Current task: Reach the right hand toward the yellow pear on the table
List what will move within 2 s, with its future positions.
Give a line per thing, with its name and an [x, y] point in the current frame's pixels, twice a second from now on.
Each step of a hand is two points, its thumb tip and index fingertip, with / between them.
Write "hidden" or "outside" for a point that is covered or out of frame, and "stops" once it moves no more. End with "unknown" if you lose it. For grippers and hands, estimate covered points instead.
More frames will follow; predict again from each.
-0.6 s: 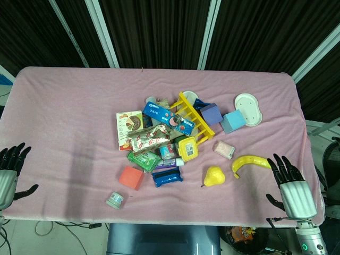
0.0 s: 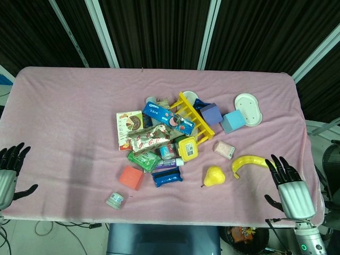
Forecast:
right robot hand: [265, 196]/[266, 160] [247, 198]/[241, 163] [219, 194]/[210, 161] [211, 189]/[204, 163] [210, 188]/[206, 170]

